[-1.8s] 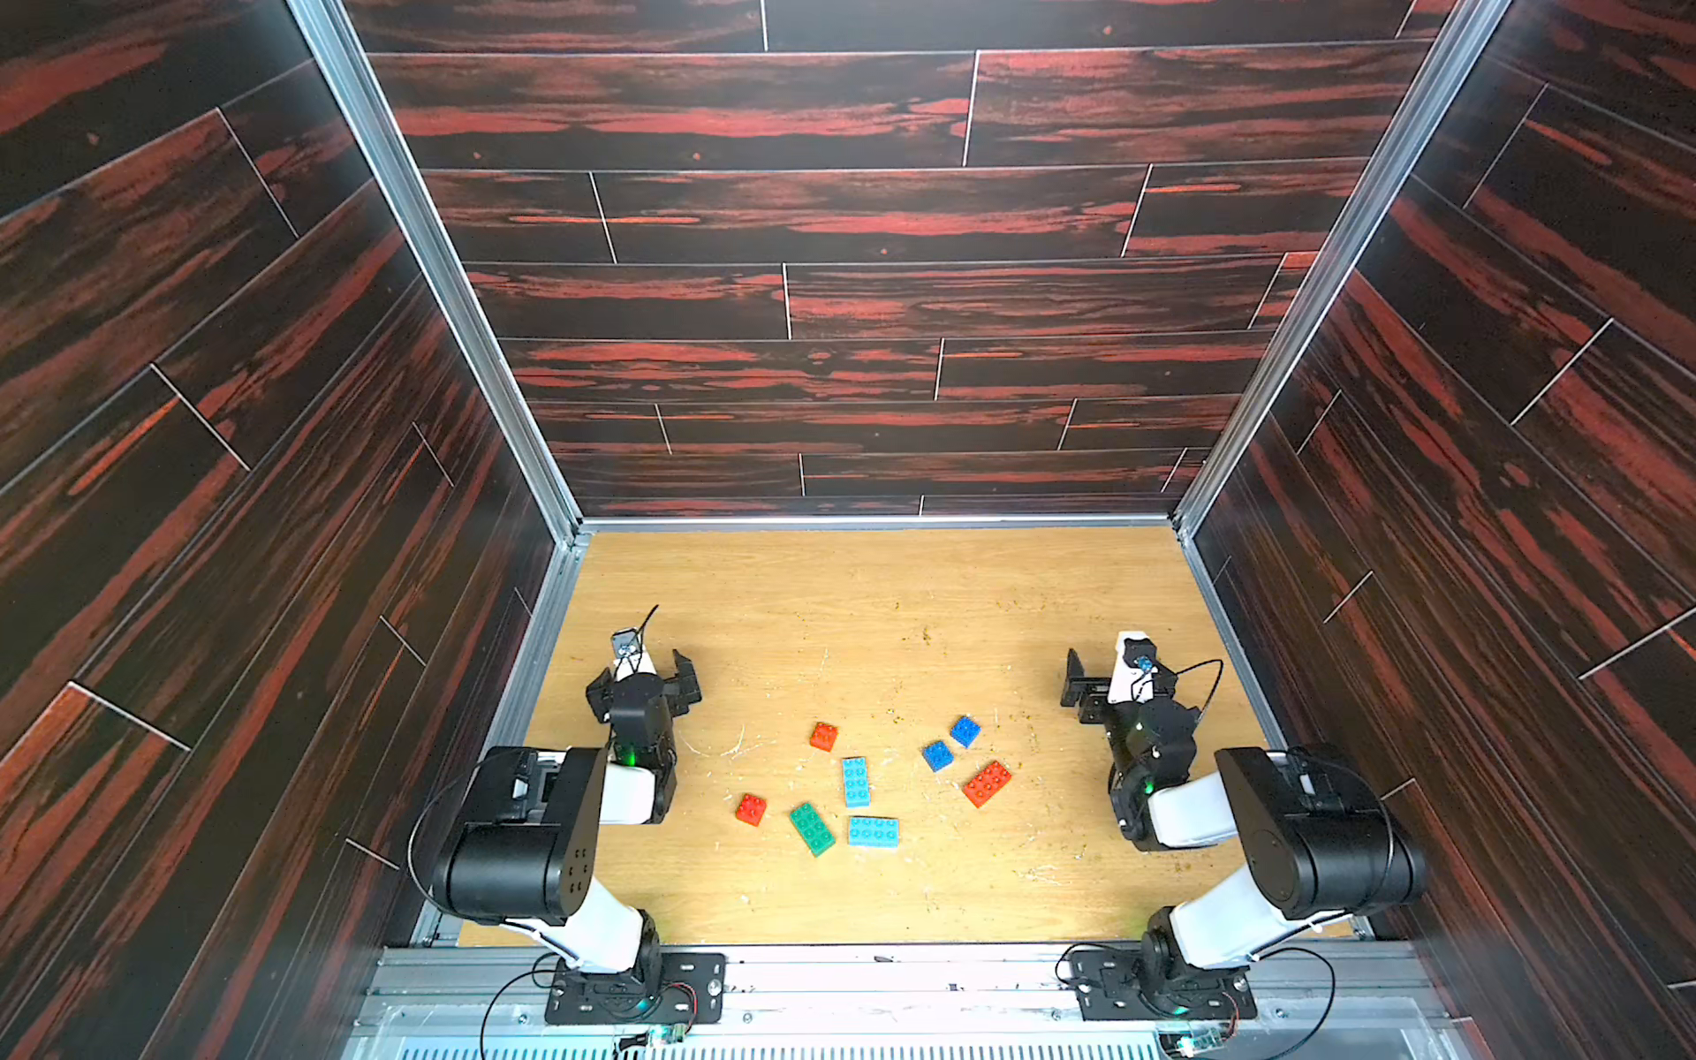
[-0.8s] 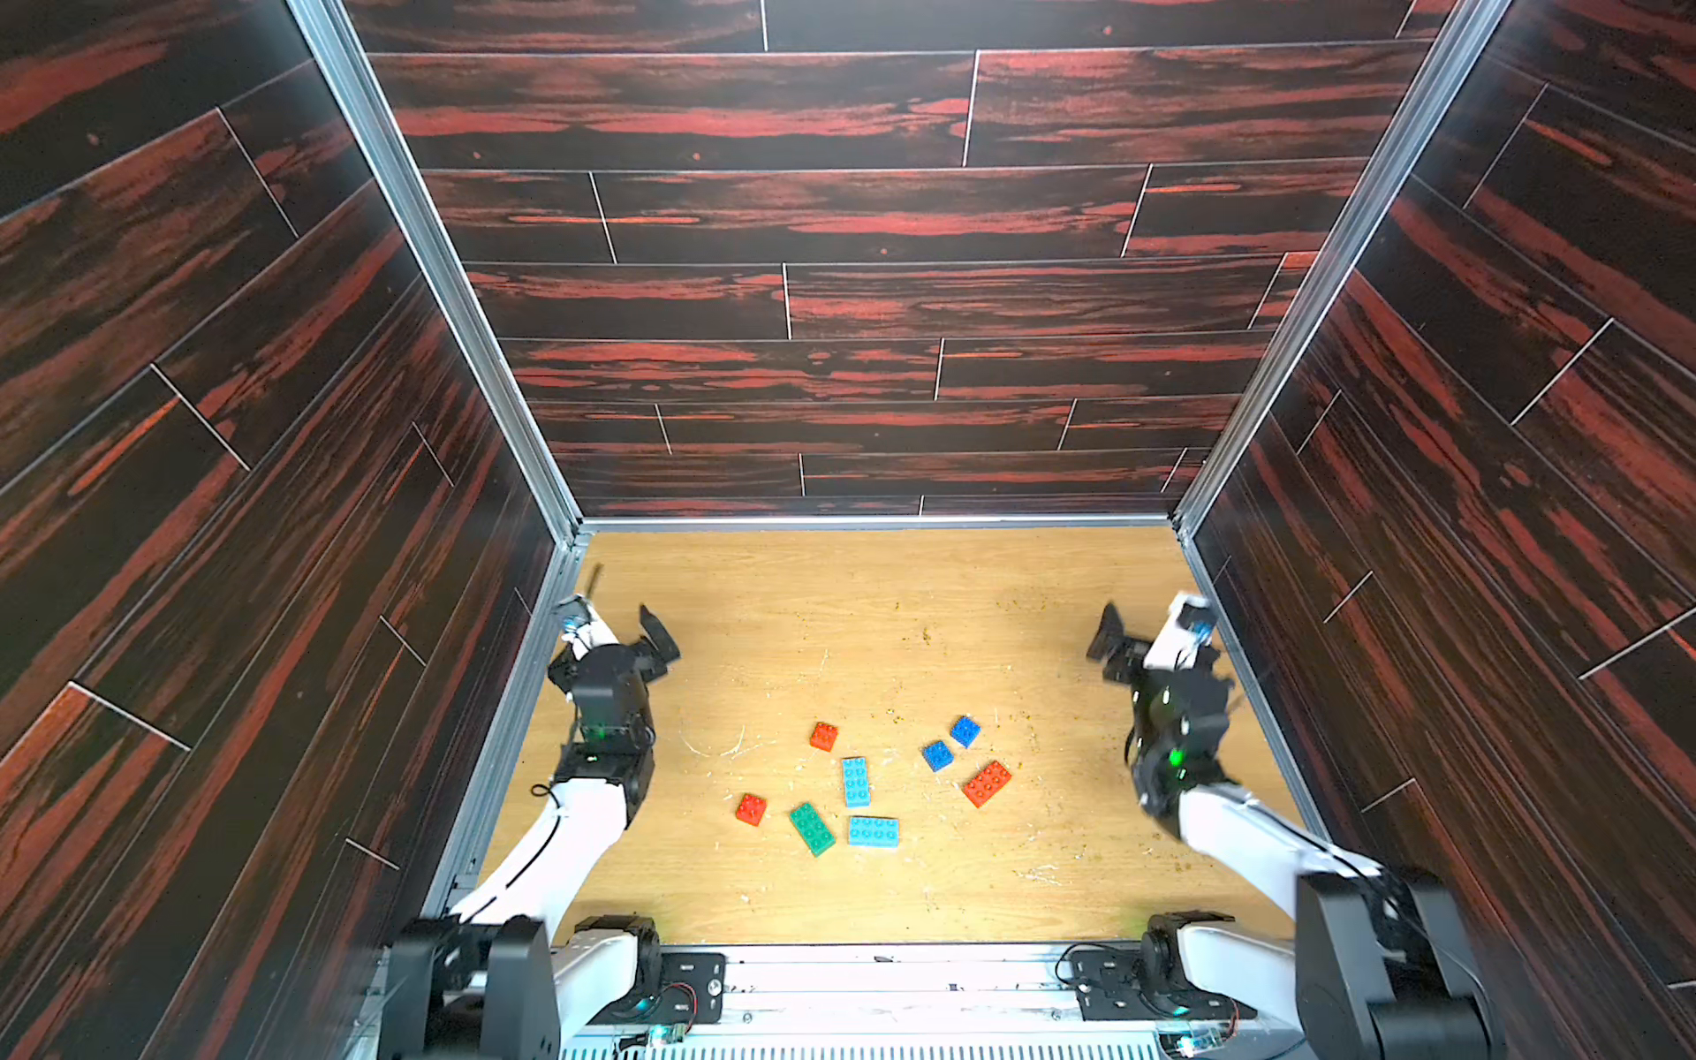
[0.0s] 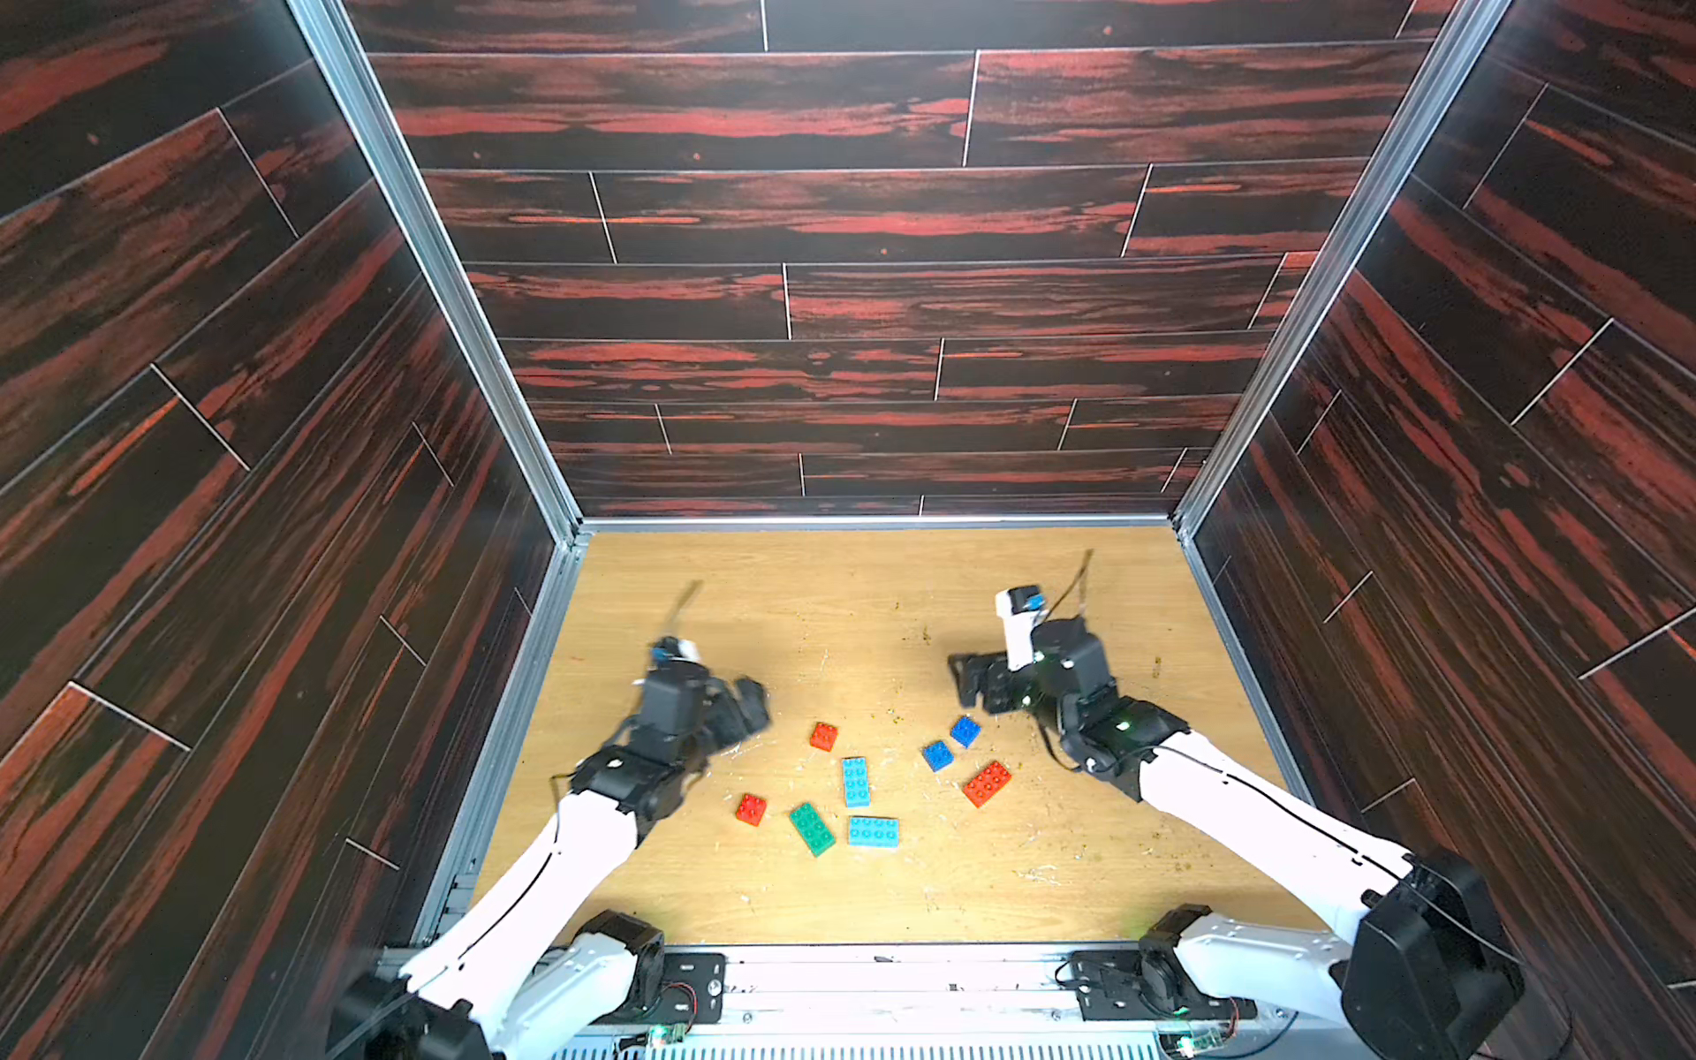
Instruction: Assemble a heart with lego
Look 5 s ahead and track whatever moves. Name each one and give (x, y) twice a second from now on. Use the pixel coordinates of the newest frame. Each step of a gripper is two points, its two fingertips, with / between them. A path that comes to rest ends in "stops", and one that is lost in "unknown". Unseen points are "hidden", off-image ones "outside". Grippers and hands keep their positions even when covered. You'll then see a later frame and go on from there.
small red lego brick: (824, 734) hidden hidden hidden (865, 721) stops
long light blue lego brick: (856, 782) (856, 782) (856, 782) (856, 782) (856, 782) (856, 782) (856, 782) hidden hidden hidden (877, 709)
robot's left gripper: (701, 715)/(759, 689) (790, 764)/(846, 750) (824, 736)/(874, 723) (853, 725)/(901, 714) (850, 705)/(902, 697) (863, 712)/(913, 701) (829, 697)/(887, 689) (739, 720)/(802, 700) (735, 721)/(797, 699) (729, 717)/(791, 695) (735, 705)/(795, 684)
robot's right gripper: (951, 658)/(1008, 649) (941, 734)/(1000, 721) (952, 733)/(1012, 721) (956, 735)/(1018, 722) (957, 739)/(1018, 724) (960, 740)/(1021, 727) (925, 762)/(984, 746) (843, 801)/(886, 788) (837, 786)/(865, 778) (854, 751)/(872, 741) (869, 714)/(881, 698)

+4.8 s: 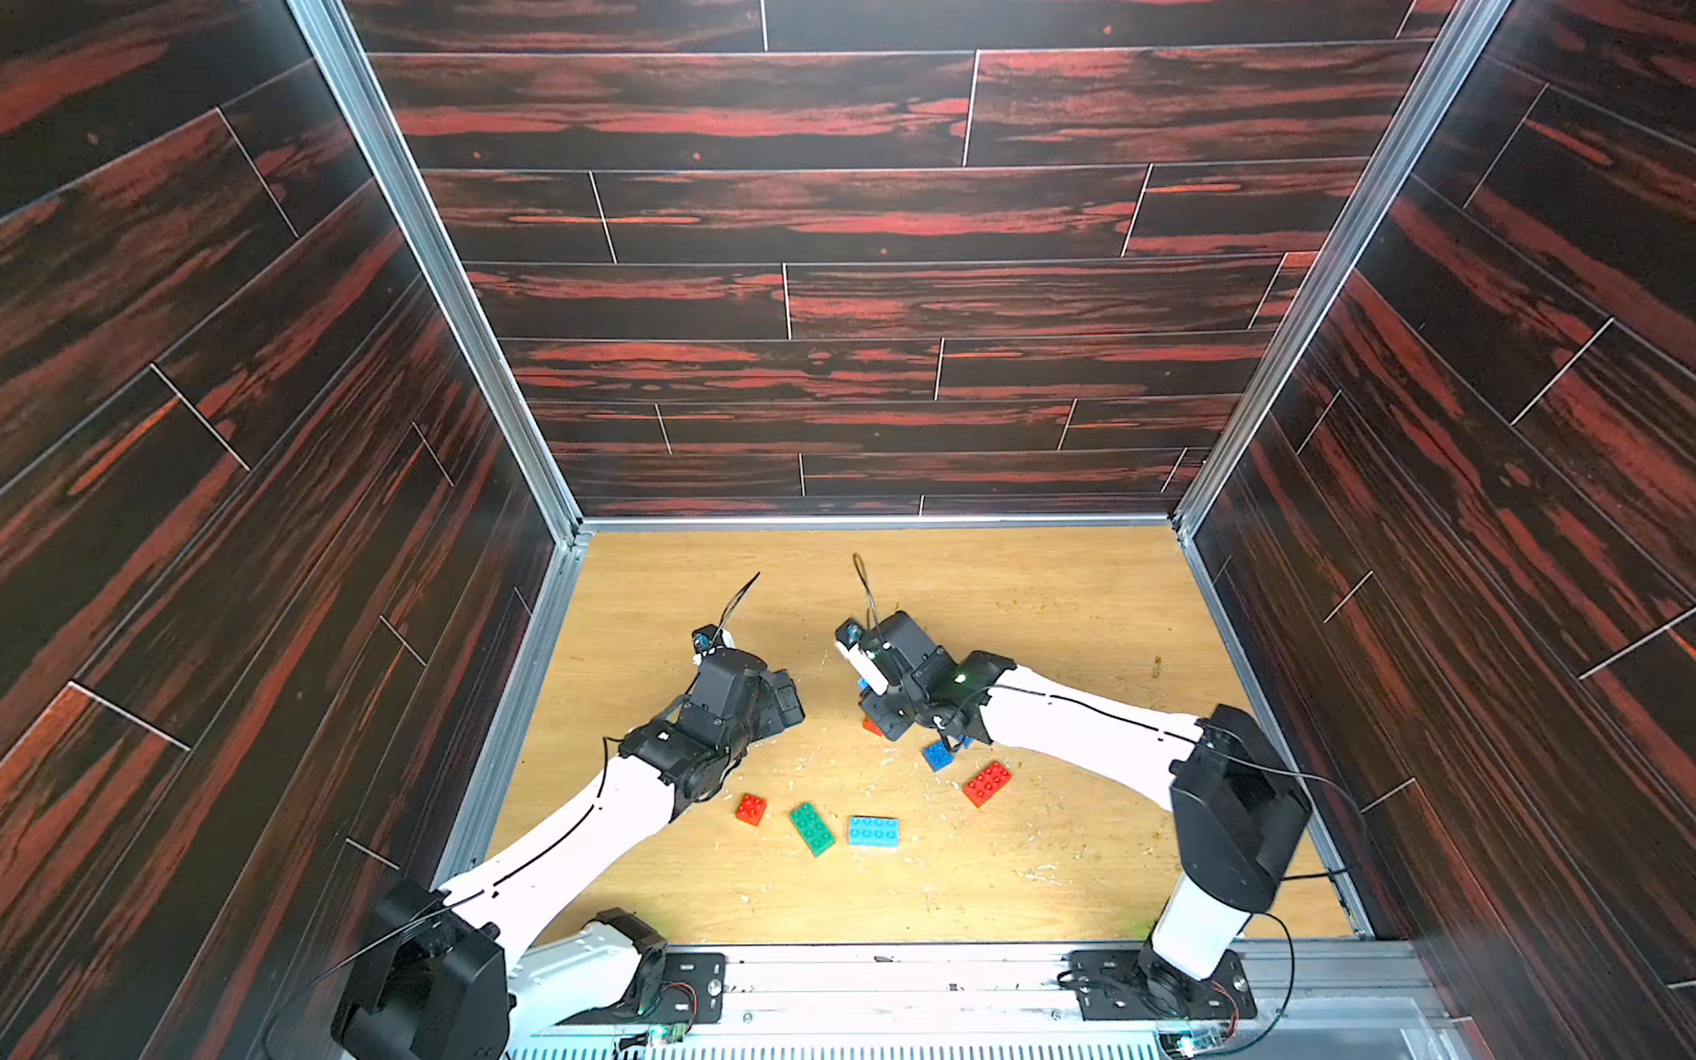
robot's right gripper: (869, 700)/(884, 686) (869, 719)/(878, 703) (871, 724)/(879, 708) (869, 726)/(877, 710) (864, 722)/(871, 706) (865, 725)/(872, 709) stops

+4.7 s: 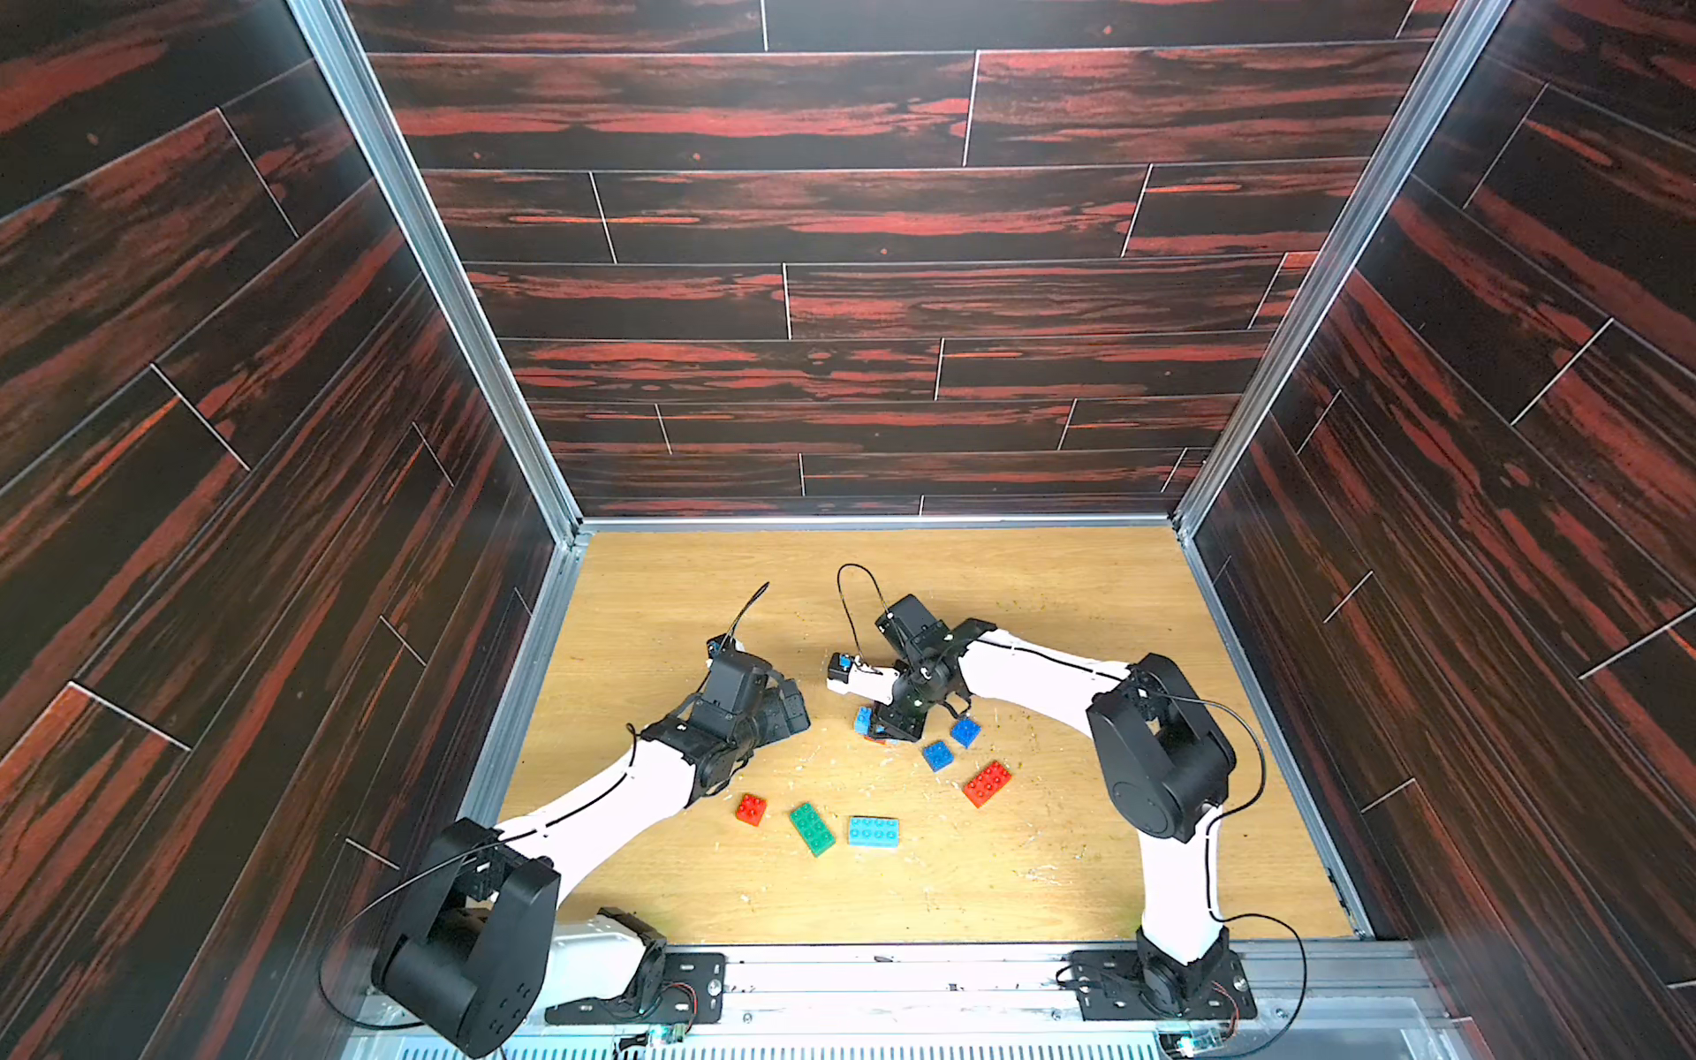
long light blue lego brick: (877, 723) (880, 728) (882, 733) (882, 726) (881, 716) (880, 710) (881, 710) (900, 689) (938, 676) (953, 681) (919, 692)
robot's left gripper: (741, 719)/(799, 698) (740, 719)/(799, 699) (739, 719)/(797, 698) (747, 720)/(803, 700) (798, 720)/(843, 734) (856, 716)/(888, 745) (874, 716)/(892, 736) (879, 715)/(893, 730) (865, 734)/(880, 748) (862, 707)/(879, 714) (835, 703)/(874, 720)
robot's right gripper: (871, 735)/(877, 718) (871, 735)/(877, 719) (876, 743)/(882, 726) (870, 735)/(877, 719) (872, 720)/(885, 711) (862, 712)/(875, 709) (863, 710)/(876, 708) (873, 702)/(886, 702) (934, 657)/(946, 658) (940, 681)/(954, 681) (914, 692)/(926, 687)

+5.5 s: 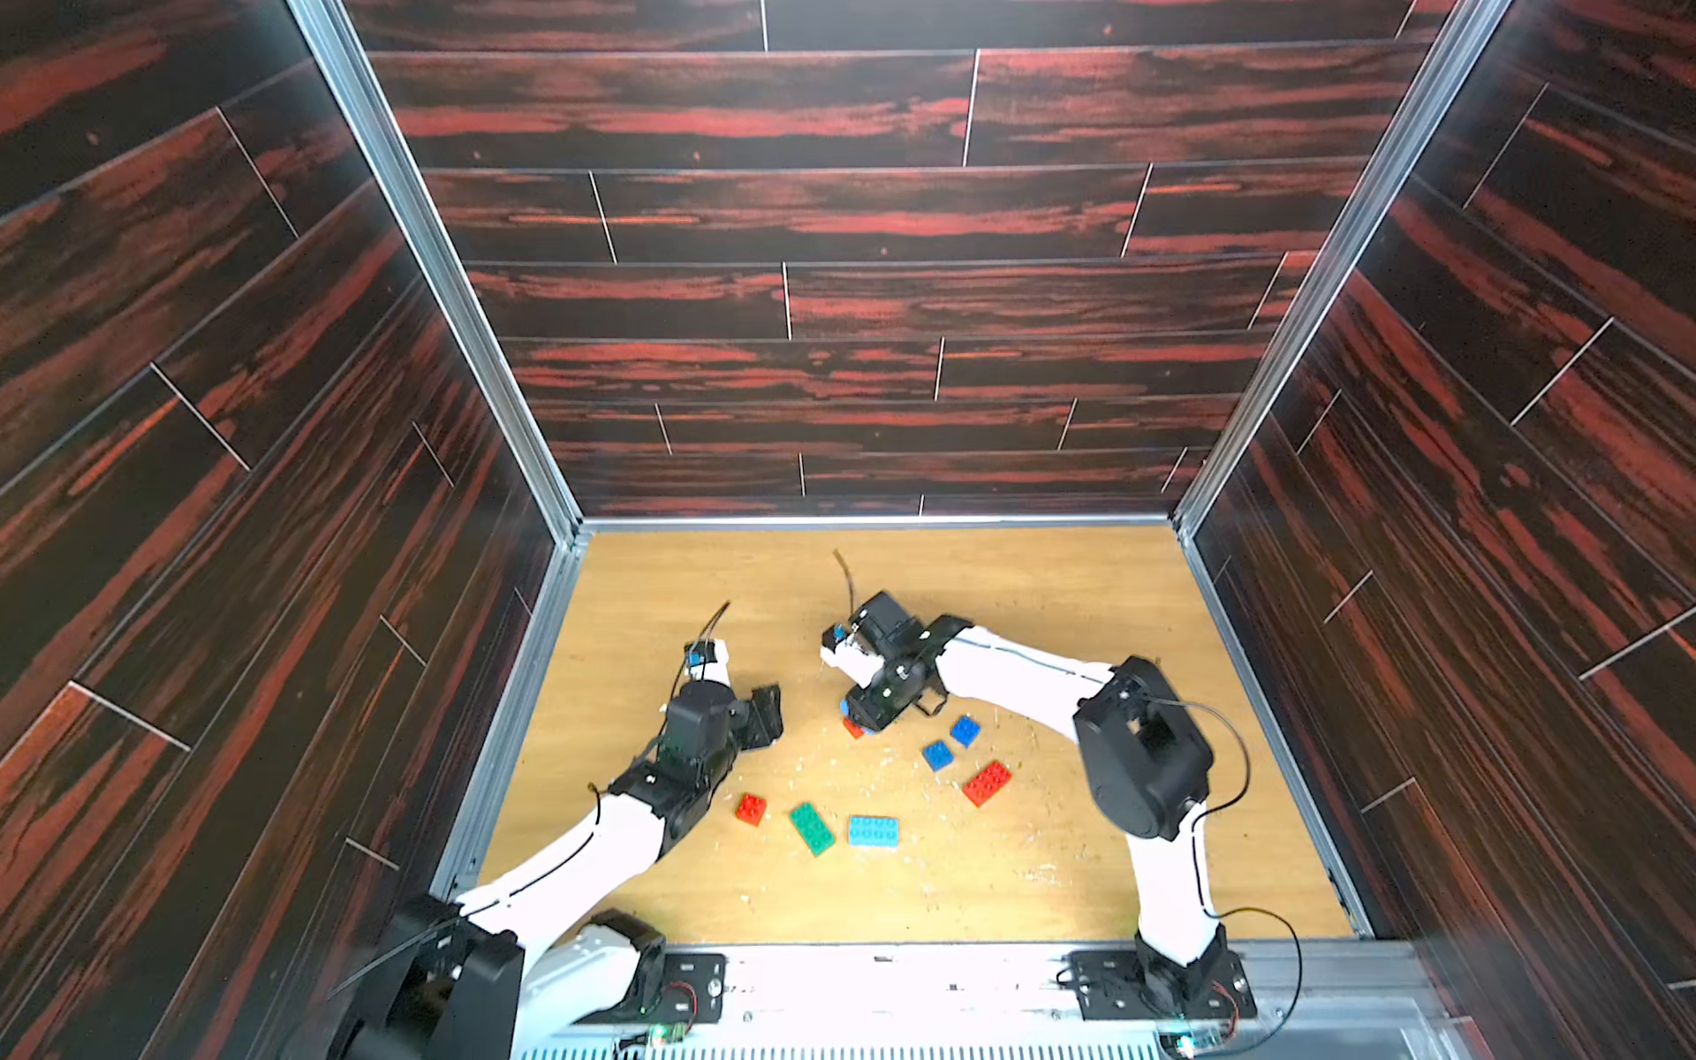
robot's right gripper: (854, 719)/(867, 707) (851, 726)/(864, 714) (846, 727)/(860, 715) (844, 733)/(858, 720) (865, 714)/(879, 703) (890, 720)/(932, 698) (959, 786)/(1014, 794) (969, 775)/(997, 783) (944, 718)/(963, 715) (862, 692)/(876, 681) (857, 701)/(868, 689)

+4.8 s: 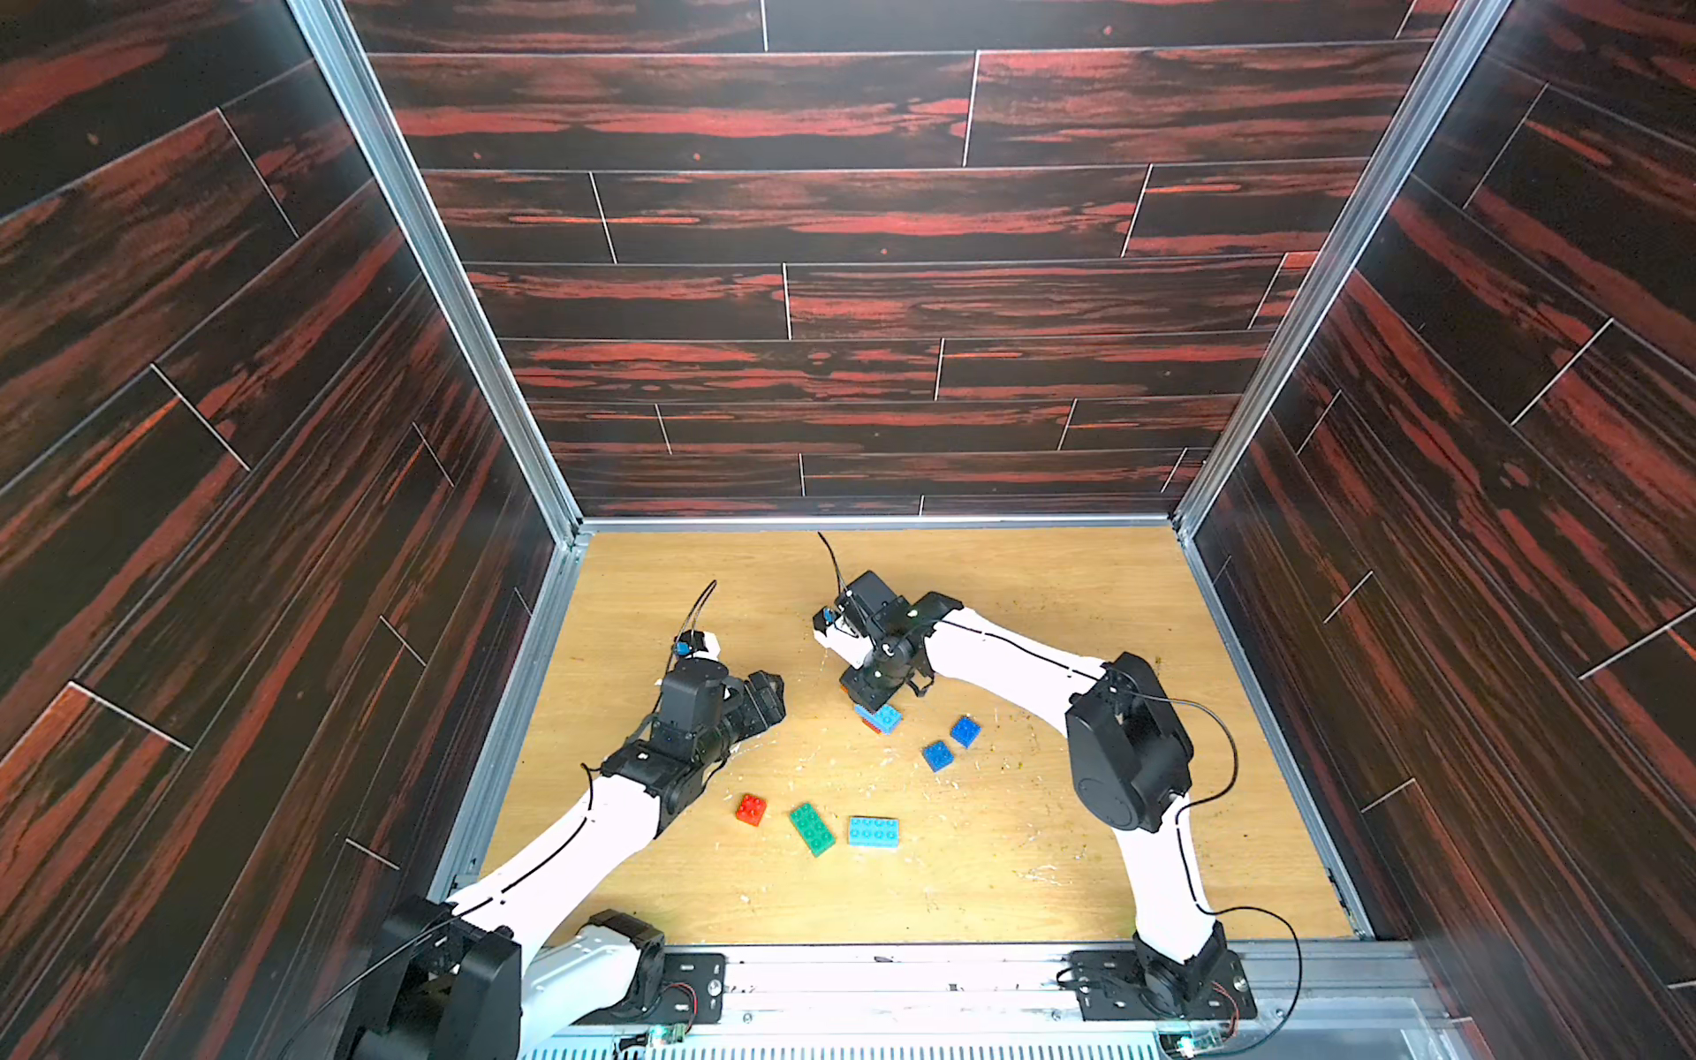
robot's left gripper: (735, 700)/(779, 681) (734, 701)/(778, 682) (733, 703)/(778, 684) (733, 705)/(778, 686) (733, 705)/(778, 686) (731, 709)/(776, 690) (732, 704)/(777, 686) (753, 705)/(796, 687) (754, 706)/(797, 689) (780, 700)/(819, 683) (812, 690)/(840, 678)
robot's right gripper: (855, 697)/(867, 684) (861, 702)/(872, 689) (858, 702)/(868, 689) (851, 709)/(861, 695) (851, 711)/(860, 697) (852, 712)/(861, 698) (859, 704)/(889, 670) (931, 778)/(967, 760) (929, 766)/(947, 757) (889, 720)/(901, 707) (889, 735)/(898, 720)

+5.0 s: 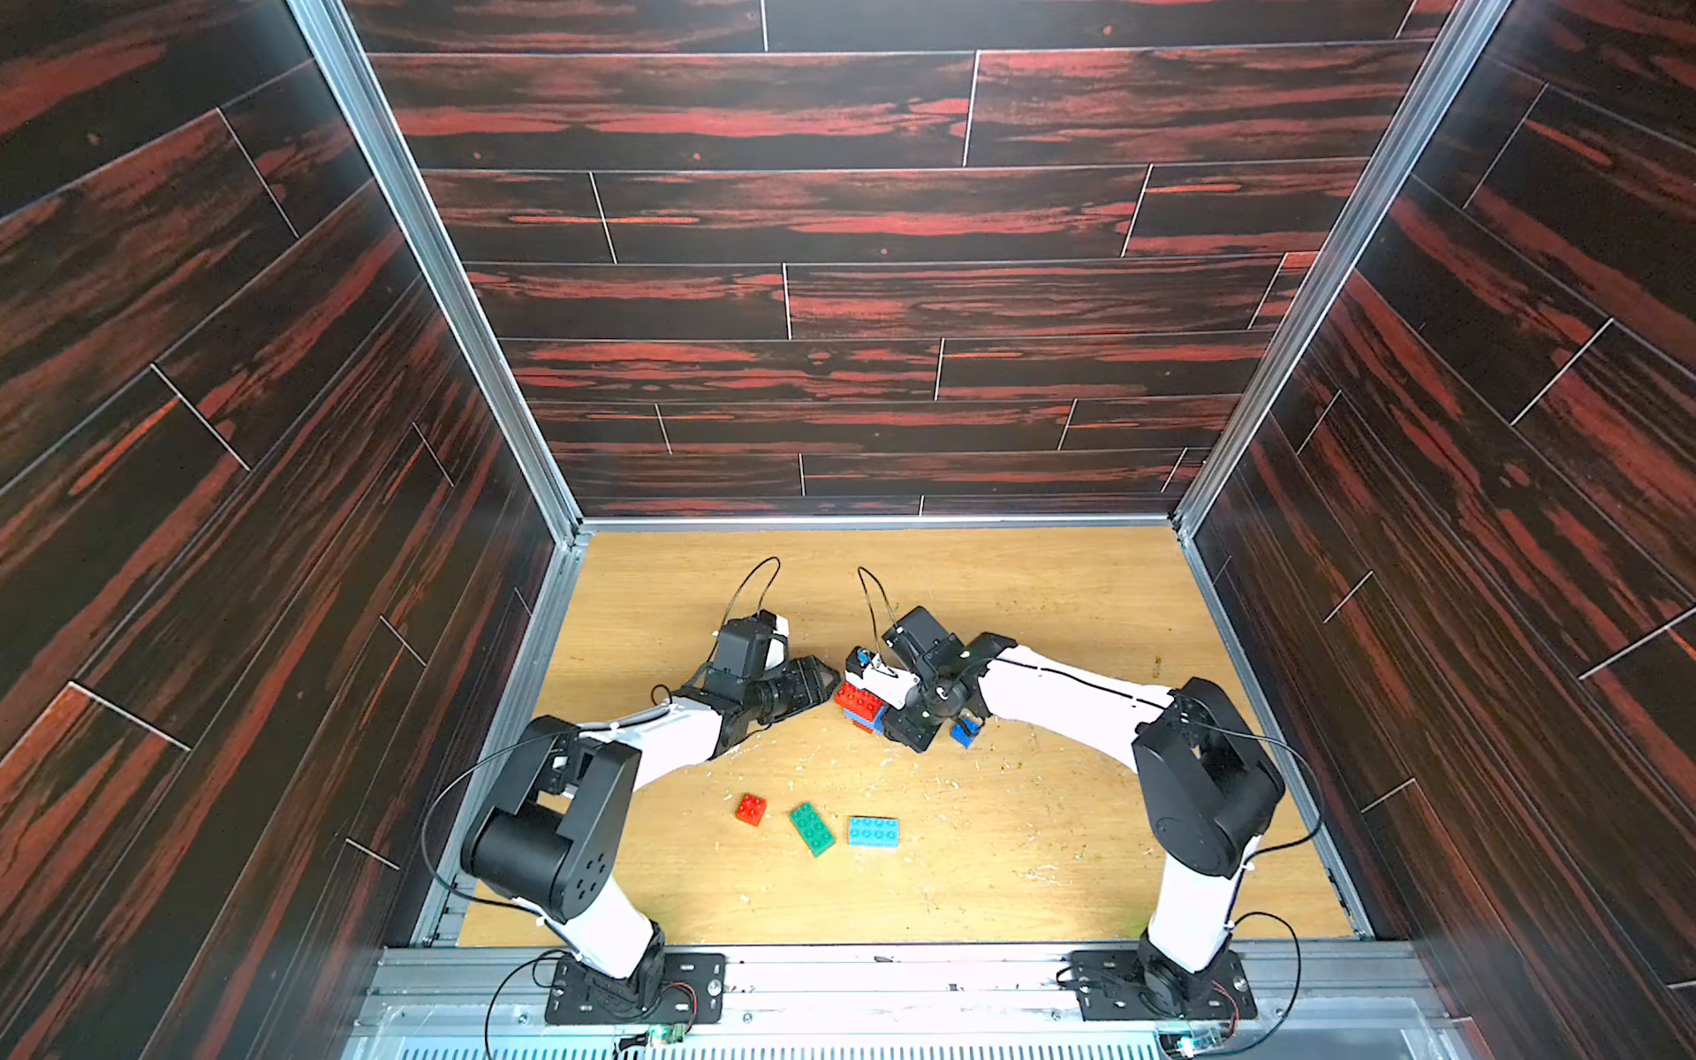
robot's left gripper: (812, 690)/(840, 678) (836, 688)/(857, 679) (839, 690)/(856, 683) (837, 689)/(854, 684) (837, 699)/(855, 694) (837, 701)/(856, 697) (836, 696)/(856, 694) (834, 675)/(862, 675) (753, 685)/(788, 674) (700, 723)/(737, 703) (700, 725)/(738, 704)
robot's right gripper: (889, 735)/(898, 720) (886, 728)/(896, 713) (885, 730)/(894, 715) (884, 729)/(896, 710) (882, 722)/(916, 681) (885, 706)/(928, 673) (883, 704)/(927, 670) (873, 694)/(923, 665) (829, 793)/(879, 755) (795, 852)/(830, 819) (806, 831)/(822, 816)

